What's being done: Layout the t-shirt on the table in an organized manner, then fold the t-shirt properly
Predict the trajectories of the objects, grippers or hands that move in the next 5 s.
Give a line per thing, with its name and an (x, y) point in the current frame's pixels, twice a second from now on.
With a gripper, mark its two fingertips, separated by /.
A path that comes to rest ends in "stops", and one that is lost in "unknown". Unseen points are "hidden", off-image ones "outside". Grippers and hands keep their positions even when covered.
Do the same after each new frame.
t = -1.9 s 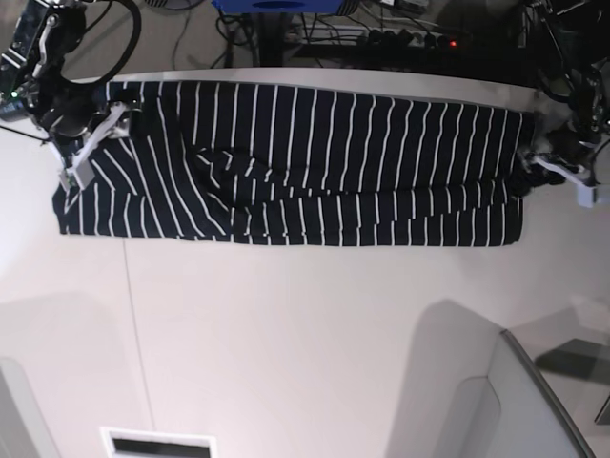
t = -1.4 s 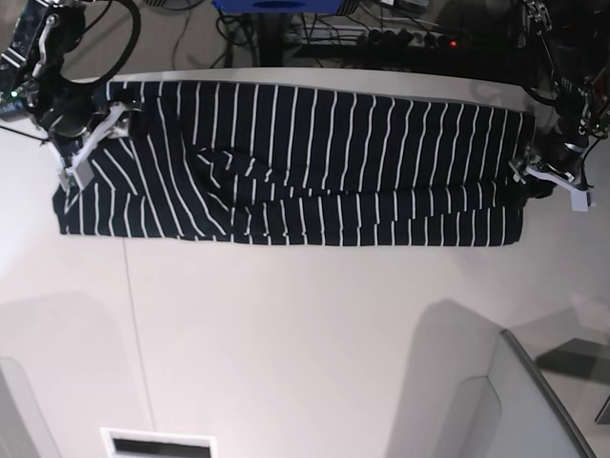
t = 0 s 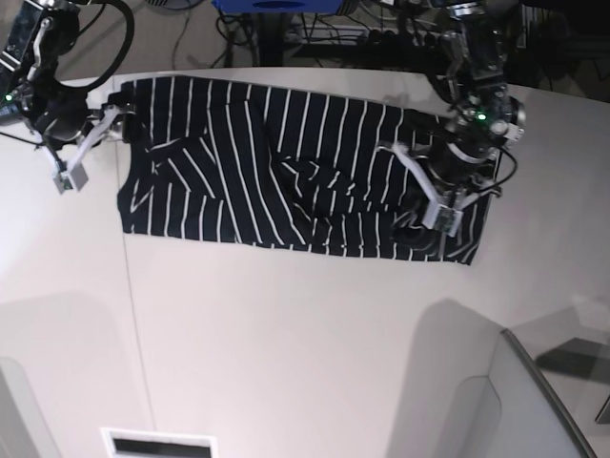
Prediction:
navy white-striped t-shirt: (300, 170) (294, 169) (289, 169) stops
robot's left gripper: (414, 205)/(410, 204) (362, 211)/(358, 209) (329, 205)/(325, 203) (328, 207)/(324, 205) (294, 215)/(262, 188) (387, 218)/(386, 217) (369, 180)/(368, 180) (324, 152)/(323, 151) (318, 166)/(318, 165) (466, 196)/(466, 196) (462, 223)/(462, 223)
robot's right gripper: (142, 144)/(108, 149) (142, 144)/(107, 149) (142, 144)/(107, 149) (142, 148)/(107, 153) (142, 149)/(107, 153) (141, 156)/(107, 160) (142, 154)/(107, 158) (142, 153)/(107, 157) (147, 158)/(112, 164) (276, 239)/(242, 264) (330, 243)/(297, 259)

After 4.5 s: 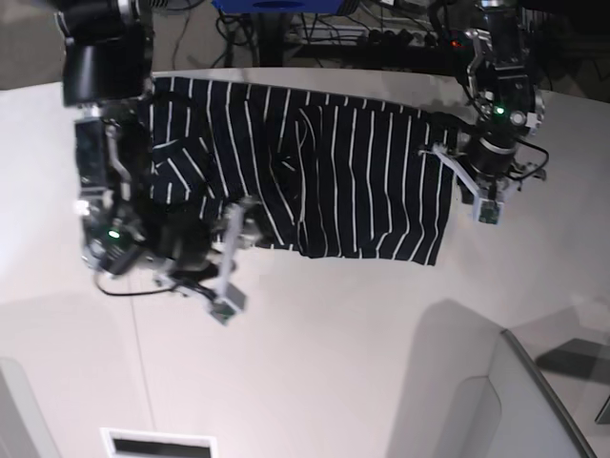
robot's left gripper: (466, 196)/(466, 196) (462, 223)/(462, 223) (452, 230)/(452, 230) (451, 224)/(450, 224) (450, 224)/(449, 224) (452, 224)/(452, 224) (413, 230)/(412, 230) (398, 195)/(398, 195) (407, 175)/(407, 175) (496, 203)/(495, 203) (444, 209)/(444, 209)
robot's right gripper: (276, 239)/(242, 264) (330, 243)/(297, 259) (322, 250)/(310, 253) (307, 227)/(306, 228) (297, 243)/(296, 244) (286, 241)/(274, 244) (229, 253)/(197, 256) (127, 176)/(90, 168) (157, 168)/(122, 161) (200, 164)/(165, 162) (203, 180)/(181, 175)

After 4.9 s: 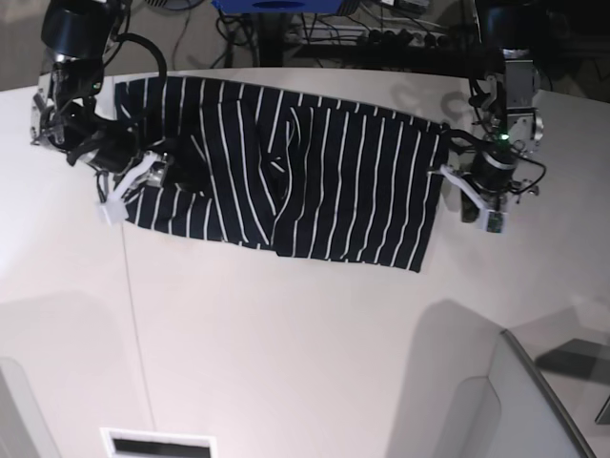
navy white-striped t-shirt: (280, 171) (277, 169) (271, 170) (264, 183) (274, 186) (289, 186) (297, 186) (302, 187) (305, 187) stops
robot's left gripper: (462, 216)/(462, 216) (435, 193)/(434, 193) (427, 183)/(426, 183) (376, 180)/(376, 180) (359, 192)/(358, 192) (360, 191)/(359, 191) (360, 191)/(359, 191) (391, 214)/(390, 214) (396, 199)/(396, 199) (424, 207)/(423, 207) (561, 211)/(561, 211)
robot's right gripper: (206, 185)/(178, 178) (191, 170)/(171, 167) (183, 165)/(181, 165) (200, 208)/(198, 208) (263, 212)/(261, 212) (282, 206)/(280, 205) (305, 202)/(302, 201) (330, 202)/(301, 198) (368, 187)/(336, 191) (378, 212)/(346, 215) (417, 231)/(386, 240)

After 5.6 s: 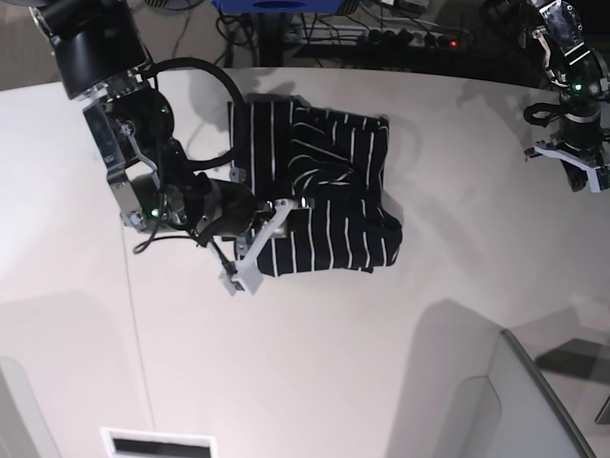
navy white-striped t-shirt: (312, 187) (312, 187) (313, 185) (315, 184) (315, 183) (315, 183) (315, 184) (315, 184) (315, 184) (325, 188) (339, 192)
robot's left gripper: (575, 185)/(575, 185) (575, 184)/(575, 184) (561, 192)/(561, 192) (528, 161)/(528, 161) (526, 146)/(526, 146) (519, 145)/(519, 145) (515, 188)/(484, 189) (419, 175)/(380, 173) (377, 176)/(338, 170) (363, 183)/(360, 183) (384, 207)/(381, 206)
robot's right gripper: (311, 221)/(292, 222) (334, 170)/(334, 170) (360, 146)/(359, 147) (294, 259)/(293, 259) (276, 258)/(275, 258) (261, 288)/(261, 289) (204, 200)/(203, 200) (199, 180)/(199, 180) (202, 179)/(201, 179) (201, 174)/(200, 174) (173, 170)/(172, 170)

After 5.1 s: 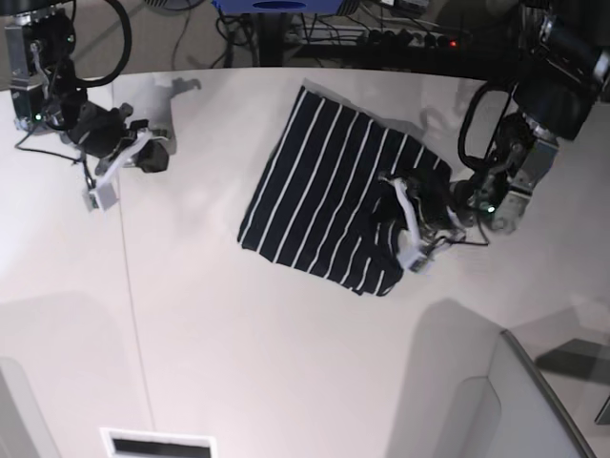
navy white-striped t-shirt: (341, 193) (313, 188) (284, 182) (272, 184) (270, 189) (267, 190) (266, 195) stops
robot's left gripper: (382, 212)/(379, 209) (356, 230)/(355, 226) (284, 222)/(284, 218) (272, 234)/(273, 229) (273, 230)/(273, 226) (267, 230)/(267, 226) (267, 261)/(270, 228) (247, 314)/(246, 269) (302, 290)/(294, 256) (391, 157)/(391, 157) (382, 41)/(382, 41)
robot's right gripper: (169, 170)/(168, 170) (133, 180)/(132, 180) (100, 190)/(100, 190) (98, 187)/(98, 187) (98, 178)/(98, 178) (99, 173)/(98, 173) (99, 174)/(98, 174) (100, 174)/(99, 174) (99, 170)/(99, 169) (75, 139)/(74, 139) (106, 26)/(106, 26)

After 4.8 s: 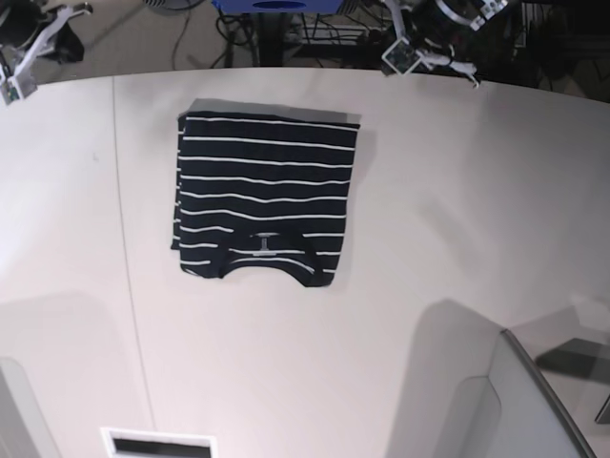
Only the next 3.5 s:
robot's left gripper: (386, 68)/(386, 68) (385, 4)/(385, 4) outside (385, 10)/(385, 10) (361, 6)/(361, 6) outside (375, 11)/(375, 11) (376, 19)/(376, 19)
robot's right gripper: (88, 61)/(87, 61) outside outside (208, 17)/(207, 17) outside outside (175, 12)/(174, 12) (198, 13)/(197, 13)

